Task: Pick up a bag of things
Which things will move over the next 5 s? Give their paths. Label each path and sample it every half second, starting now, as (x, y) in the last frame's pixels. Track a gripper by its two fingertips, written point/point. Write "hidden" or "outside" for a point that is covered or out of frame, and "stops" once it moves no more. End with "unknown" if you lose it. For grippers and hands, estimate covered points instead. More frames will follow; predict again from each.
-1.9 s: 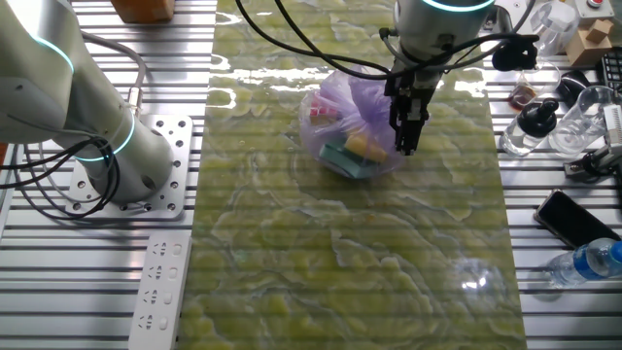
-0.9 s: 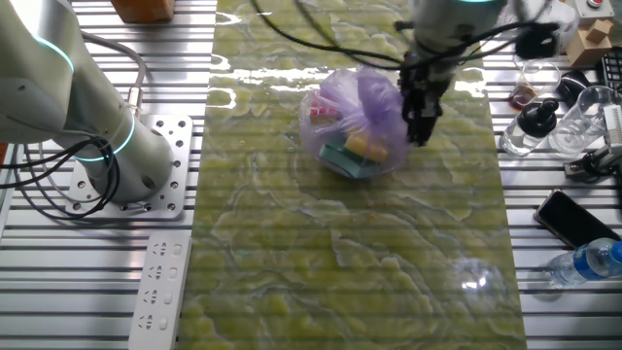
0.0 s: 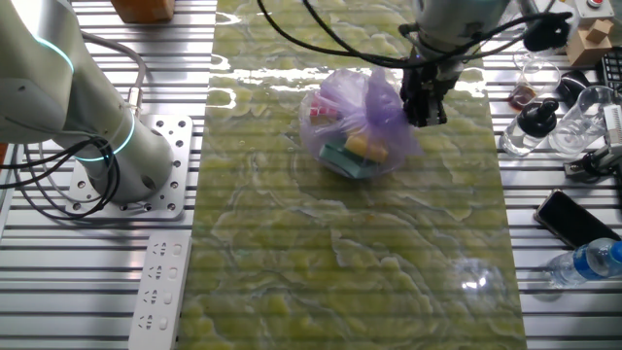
gripper: (408, 122)/(409, 122) (402, 125)/(402, 125) (404, 124)/(404, 125) (401, 116)/(404, 126) (402, 86)/(409, 123) (421, 58)/(431, 110) (418, 65)/(432, 116) (417, 72)/(434, 122) (413, 78)/(433, 127) (403, 86)/(424, 134) (383, 92)/(405, 139)

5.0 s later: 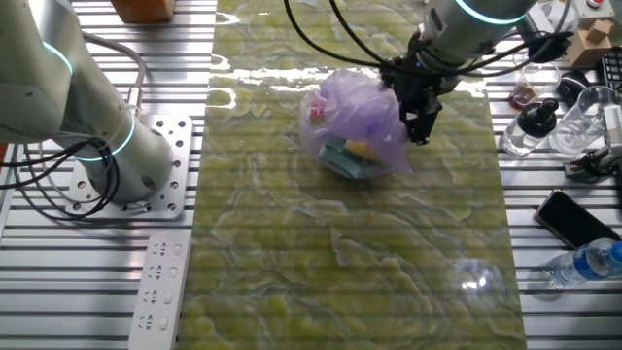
purple plastic bag of items: (355, 123) (352, 125) (353, 126) (354, 127) (353, 125) (352, 123) (351, 116) (351, 108) (354, 99) (357, 94) (357, 93)
gripper: (383, 92)/(405, 139) (365, 96)/(388, 142) (354, 101)/(375, 141) (354, 108)/(368, 136) (360, 118)/(362, 124) (362, 116)/(362, 116) (362, 108)/(362, 108) (360, 92)/(360, 92) (359, 79)/(359, 79) (363, 65)/(363, 65) (363, 65)/(363, 65)

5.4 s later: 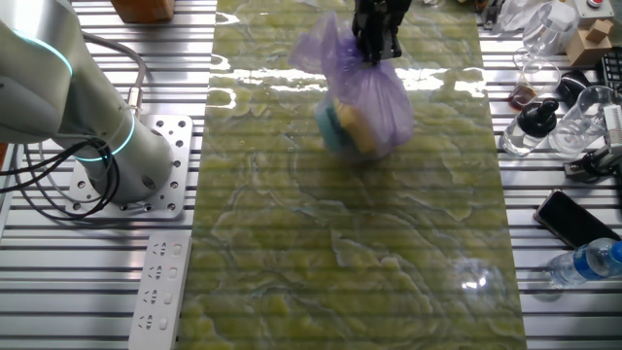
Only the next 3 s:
purple plastic bag of items: (358, 92) (357, 91) (357, 90) (355, 82) (355, 72) (356, 63) (351, 57)
gripper: (362, 65)/(362, 65) (364, 65)/(364, 65) (366, 59)/(366, 59) (366, 47)/(366, 47) (368, 35)/(368, 35) (367, 17)/(367, 17) (362, 14)/(362, 14)

